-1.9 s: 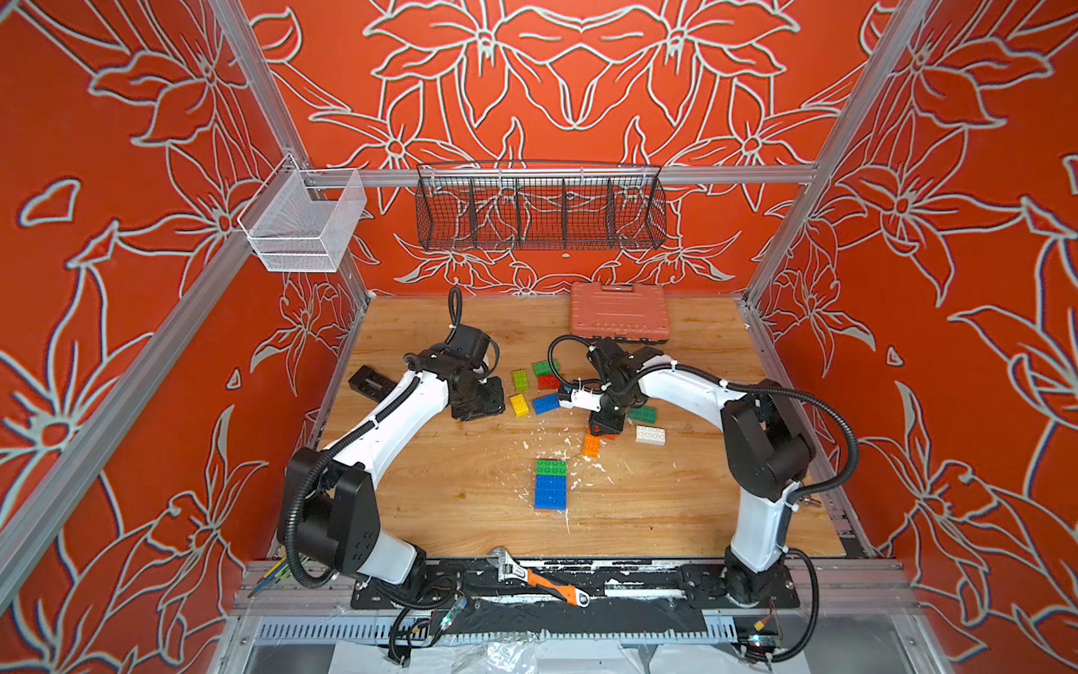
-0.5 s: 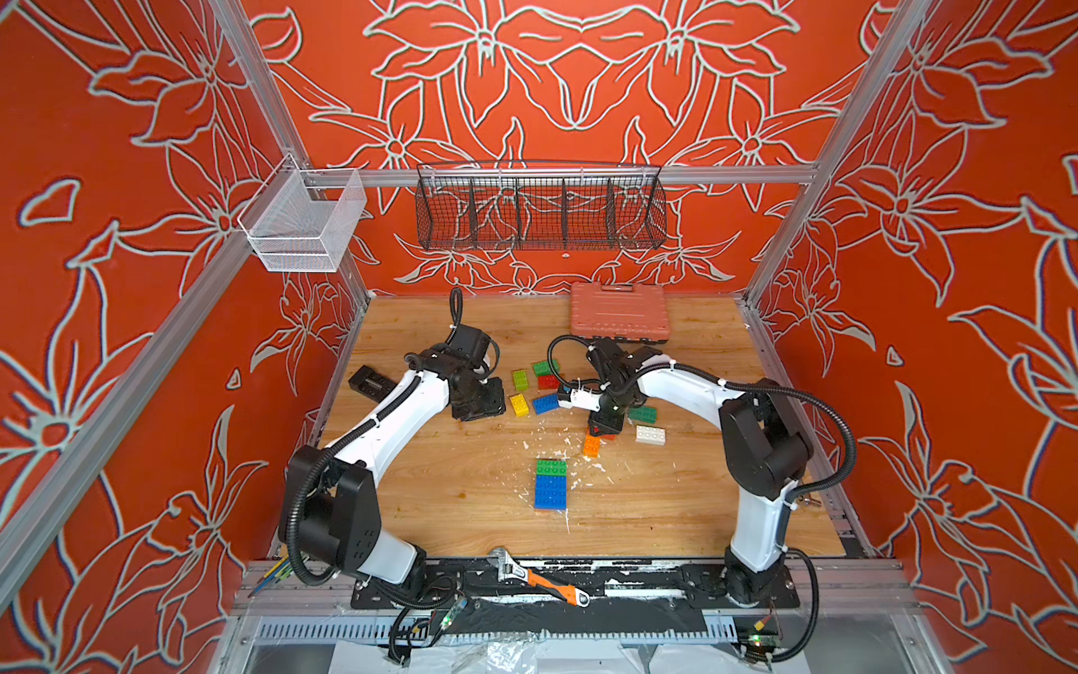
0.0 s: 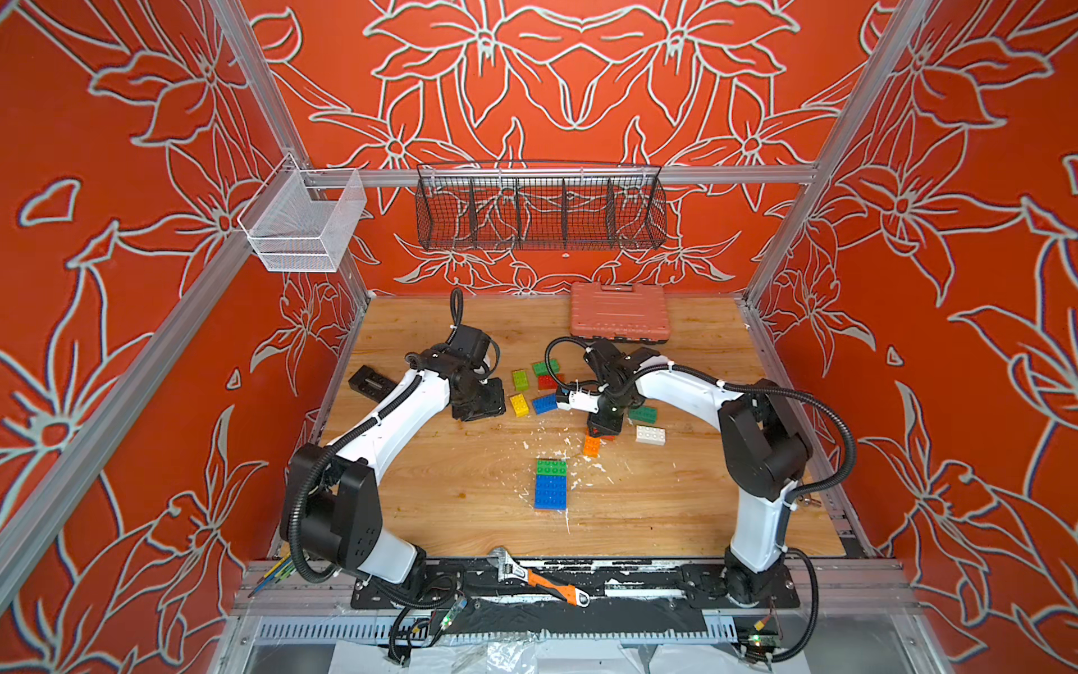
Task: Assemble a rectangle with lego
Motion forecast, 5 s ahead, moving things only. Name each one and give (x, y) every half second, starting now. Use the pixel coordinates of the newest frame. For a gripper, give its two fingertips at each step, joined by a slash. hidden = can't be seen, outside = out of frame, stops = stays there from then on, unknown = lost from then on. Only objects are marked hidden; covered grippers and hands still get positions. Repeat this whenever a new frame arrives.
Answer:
left gripper: (463, 418)/(500, 411) (463, 418)/(500, 411) (463, 418)/(500, 411) (463, 418)/(502, 411) (464, 419)/(502, 412) (465, 420)/(502, 412) (465, 421)/(502, 413) (465, 421)/(502, 413) (465, 421)/(502, 414) (486, 419)/(521, 414) (527, 425)/(559, 424)
right gripper: (590, 431)/(617, 435) (590, 431)/(617, 435) (590, 431)/(617, 435) (591, 435)/(618, 438) (590, 434)/(617, 438) (589, 433)/(616, 438) (588, 429)/(614, 434) (588, 423)/(613, 428) (589, 427)/(613, 432) (591, 415)/(616, 425) (620, 398)/(640, 414)

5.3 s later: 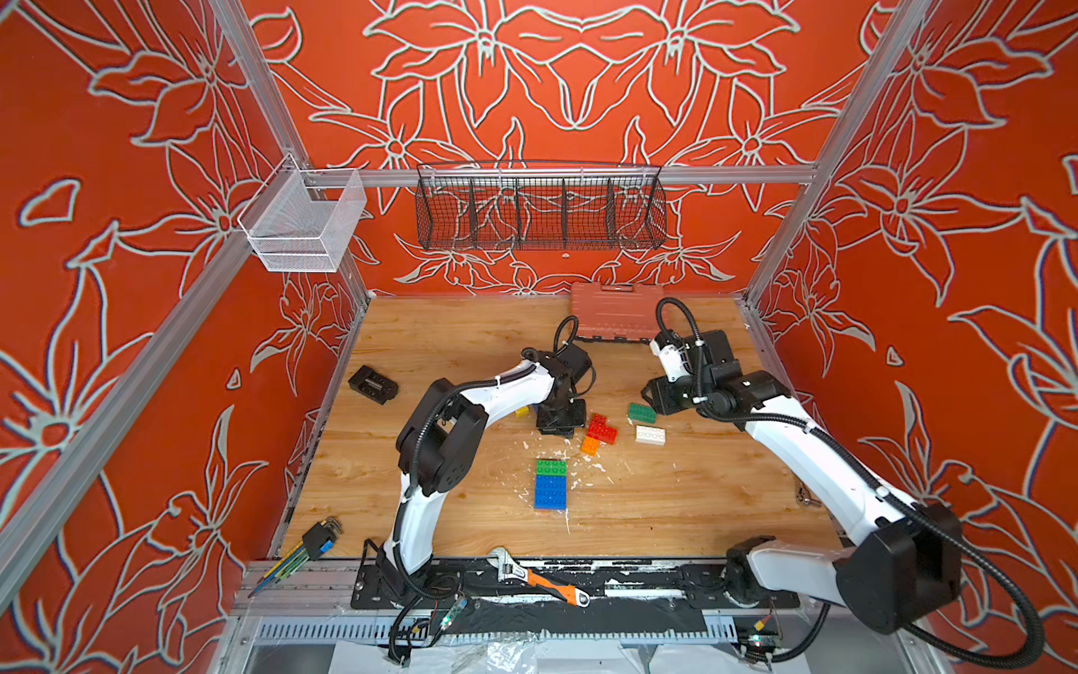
white lego brick: (650, 435) (650, 435) (650, 435) (650, 435) (650, 435) (650, 435) (650, 435) (650, 435) (650, 435) (650, 435) (634, 417)
left gripper: (546, 433)/(574, 433) (558, 439)/(587, 439) (569, 448)/(598, 450) (551, 436)/(579, 438) (548, 437)/(577, 440) (554, 434)/(583, 437) (551, 436)/(578, 438) (545, 436)/(573, 439) (540, 435)/(568, 438) (535, 435)/(564, 437) (520, 435)/(552, 434)
right gripper: (643, 396)/(660, 413) (645, 398)/(660, 411) (647, 399)/(662, 411) (648, 414)/(674, 419) (646, 420)/(675, 424) (644, 422)/(672, 426) (638, 428)/(670, 429) (636, 431)/(668, 432) (636, 433)/(668, 435) (635, 434)/(667, 437) (619, 419)/(651, 419)

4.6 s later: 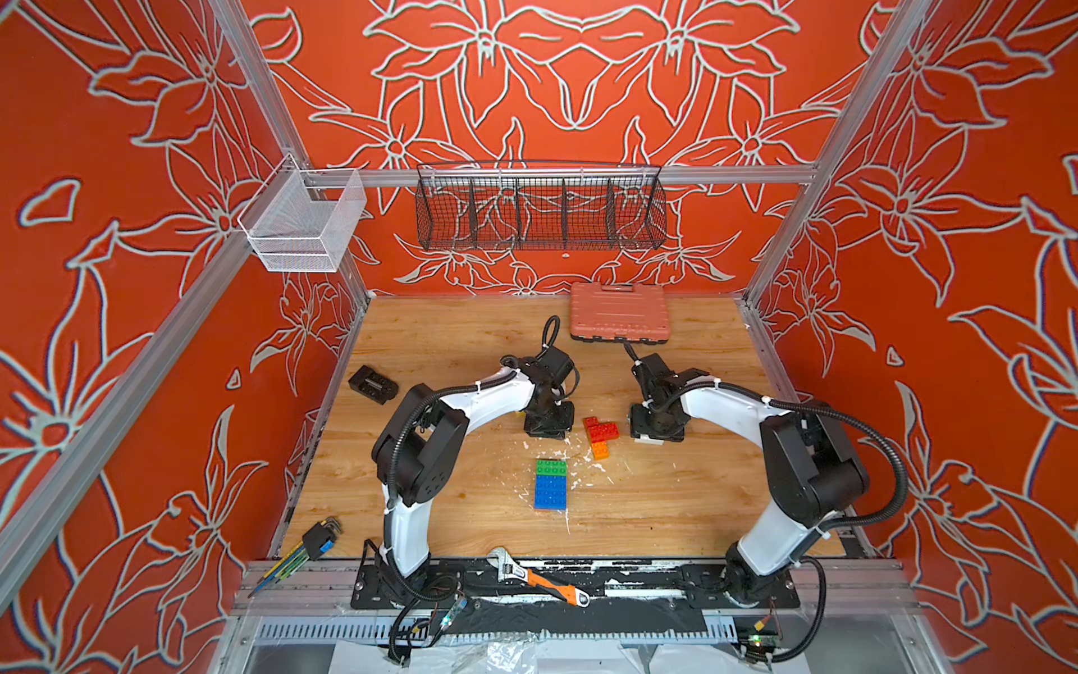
white lego brick: (650, 435) (628, 410) (608, 395) (603, 411) (601, 417) stops
left gripper: (534, 435)/(563, 436) (515, 435)/(548, 433) (498, 436)/(534, 430) (488, 442)/(525, 433) stops
right gripper: (635, 435)/(667, 438) (613, 413)/(645, 412) (593, 399)/(625, 394) (586, 414)/(620, 407) (586, 420)/(618, 413) (585, 422)/(618, 415) stops

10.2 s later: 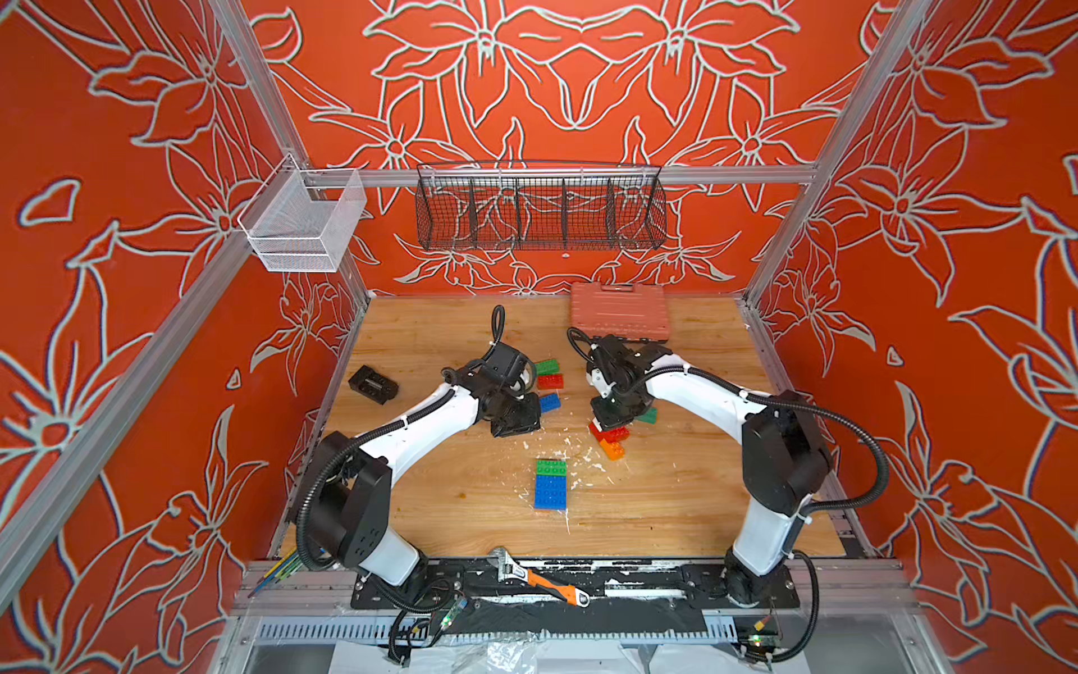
right gripper: (603, 428)/(620, 423) (603, 426)/(620, 421) (601, 430)/(618, 425) (600, 431)/(617, 426) (630, 398)/(662, 401) (622, 404)/(662, 415) (623, 408)/(660, 416) (623, 408)/(657, 415) (623, 405)/(656, 412) (623, 404)/(655, 411) (623, 421)/(653, 421)

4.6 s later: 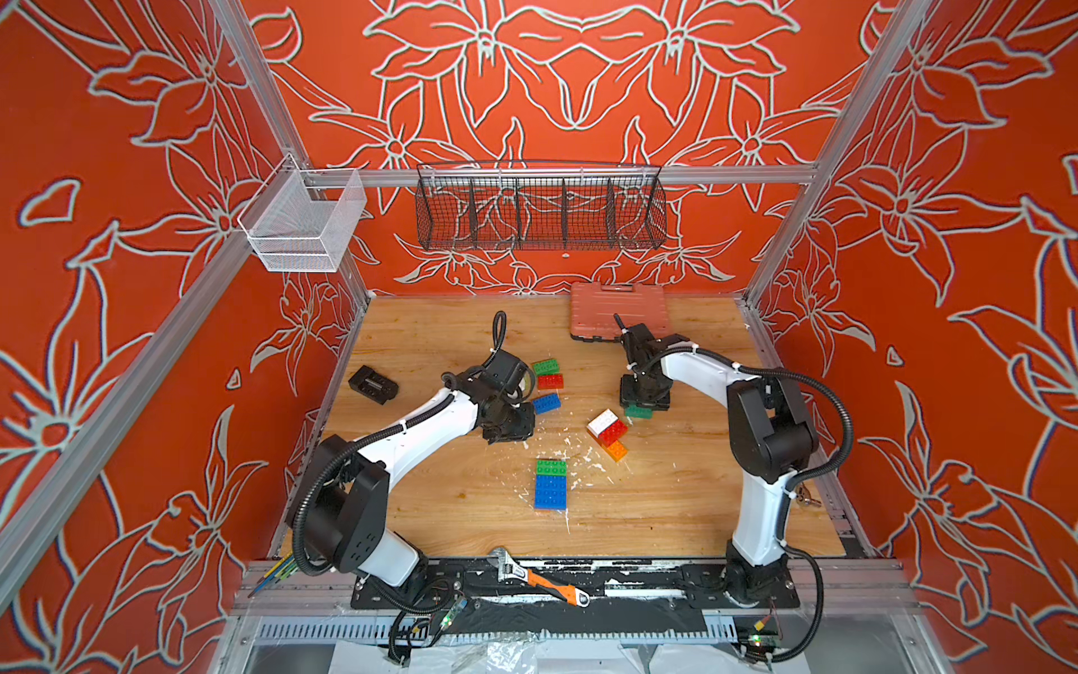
dark green lego brick: (638, 409) (636, 426) (633, 443) (627, 452) (623, 447) stops
right gripper: (623, 404)/(655, 411) (623, 425)/(652, 424) (623, 447)/(649, 436) (615, 455)/(642, 445) (611, 450)/(638, 440) stops

